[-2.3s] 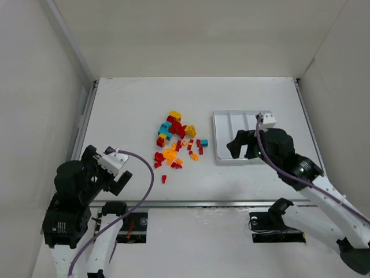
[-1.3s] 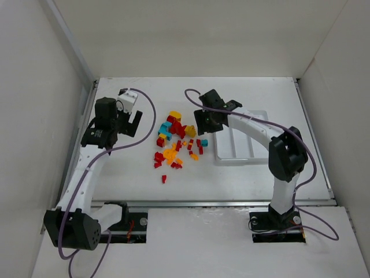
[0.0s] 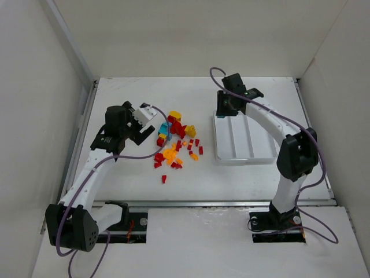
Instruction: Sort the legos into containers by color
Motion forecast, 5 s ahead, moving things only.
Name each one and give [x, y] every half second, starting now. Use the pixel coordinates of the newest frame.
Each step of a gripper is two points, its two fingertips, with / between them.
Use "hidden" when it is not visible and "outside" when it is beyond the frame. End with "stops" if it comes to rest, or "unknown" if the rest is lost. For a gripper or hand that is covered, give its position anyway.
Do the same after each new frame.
small teal brick: [221, 116] [224, 121] [225, 126] hidden hidden hidden [225, 126] stops
small red brick: [201, 151] [201, 151] [201, 151] [201, 151] [201, 151] [197, 140] [191, 116] [186, 117] [188, 118] stops
robot's left gripper: [128, 115]/[144, 131] [145, 119]/[154, 141] [149, 124]/[158, 145] [149, 131]/[159, 152] [148, 132]/[159, 153] [148, 131]/[159, 152] [169, 115]/[181, 137] [184, 111]/[191, 131] [189, 114]/[194, 128] [191, 115]/[195, 129] [194, 120]/[195, 122]
robot's right gripper: [216, 115]/[223, 115] [218, 124]/[229, 125] [201, 132]/[215, 128] [198, 147]/[207, 143] [197, 149]/[202, 147] [199, 148]/[202, 148] [185, 110]/[187, 108] [182, 113]/[183, 111] [185, 115]/[186, 112] stops

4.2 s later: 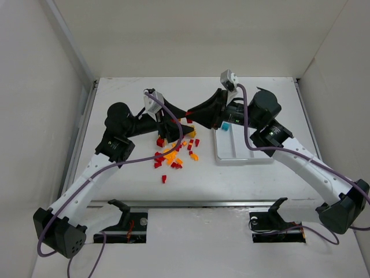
small red brick: [189, 118] [189, 118] [189, 117] hidden [239, 129] stops
robot's left gripper: [190, 114]/[194, 127] [193, 117]/[195, 125] [194, 119]/[195, 123] [184, 122]/[186, 125] [180, 124]/[182, 126] [180, 126]/[182, 129] [182, 130]/[184, 134] stops
robot's right gripper: [186, 115]/[187, 112] [186, 114]/[187, 111] [186, 115]/[186, 112] [201, 96]/[204, 94] [243, 116]/[246, 117] [233, 133]/[243, 135] [221, 112]/[237, 113] [180, 126]/[185, 121] [177, 130]/[181, 125] [177, 130]/[180, 126] [178, 127]/[178, 127]

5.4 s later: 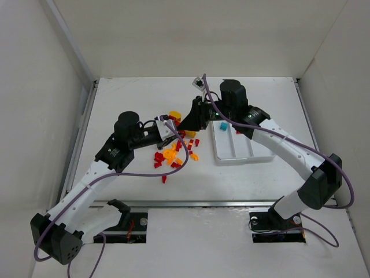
small red brick: [160, 163] [160, 163] [160, 163] [160, 163] [160, 163] [160, 163] [161, 164] [163, 167] [164, 170] stops
robot's left gripper: [181, 129]/[183, 133] [180, 128]/[182, 132] [180, 126]/[181, 130] [179, 128]/[181, 132] [182, 129]/[183, 133] [182, 127]/[183, 132] [177, 116]/[185, 143] [153, 113]/[170, 133] [103, 128]/[128, 125] [99, 126]/[124, 122] [99, 126]/[125, 121]
robot's right gripper: [177, 128]/[178, 126] [178, 129]/[180, 127] [179, 131]/[181, 129] [176, 135]/[178, 131] [178, 133]/[178, 129] [178, 132]/[178, 130] [181, 127]/[181, 127] [183, 140]/[189, 137] [164, 166]/[168, 162] [159, 169]/[163, 164] [161, 170]/[165, 164]

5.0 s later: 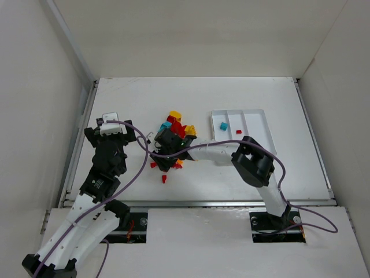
small red brick: [164, 170] hidden hidden hidden hidden hidden hidden hidden [238, 146] [236, 145] [235, 144]
robot's left gripper: [99, 126]/[125, 121] [100, 125]/[126, 121] [102, 124]/[128, 121] [103, 124]/[129, 120] [102, 122]/[129, 119] [109, 121]/[135, 120] [121, 130]/[145, 133] stops
robot's right gripper: [161, 170]/[165, 164] [162, 173]/[166, 167] [168, 174]/[172, 168] [167, 175]/[171, 170] [167, 173]/[169, 171] [181, 144]/[184, 143] [236, 135]/[239, 136] [236, 145]/[244, 146] [227, 143]/[233, 144] [232, 144]/[232, 144] [229, 141]/[229, 141]

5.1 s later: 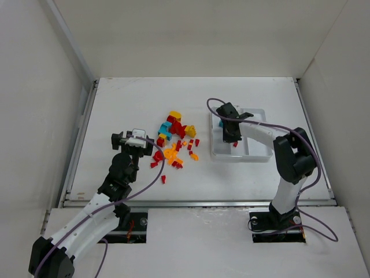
small red brick: [177, 166] hidden hidden hidden hidden hidden hidden hidden [242, 137] stops
robot's left gripper: [122, 131]/[146, 135] [122, 131]/[146, 135] [114, 133]/[138, 132] stops
robot's right gripper: [229, 141]/[229, 141] [215, 141]/[227, 138] [182, 163]/[187, 160] [175, 169]/[181, 164] [171, 166]/[177, 163] [174, 169]/[176, 167] [178, 159]/[181, 157] [239, 127]/[242, 128] [234, 133]/[245, 135] [188, 149]/[197, 146] [177, 170]/[183, 166]

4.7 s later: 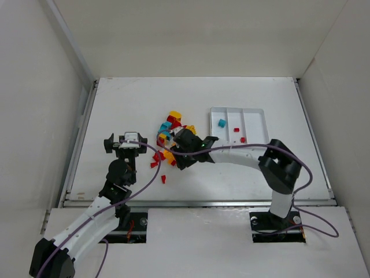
robot's left gripper: [113, 133]/[137, 133] [112, 133]/[137, 132] [112, 133]/[137, 132] [112, 133]/[137, 132] [112, 133]/[137, 132] [112, 133]/[137, 132] [120, 131]/[144, 135] [123, 132]/[147, 137] [122, 133]/[146, 138] [119, 134]/[142, 137] [117, 134]/[141, 136]
robot's right gripper: [178, 165]/[185, 161] [177, 168]/[182, 165] [180, 166]/[180, 166] [202, 139]/[203, 139] [243, 134]/[244, 134] [232, 131]/[243, 131] [190, 142]/[203, 138] [193, 142]/[200, 141] [198, 143]/[204, 143] [195, 140]/[198, 139] [197, 136]/[200, 136]

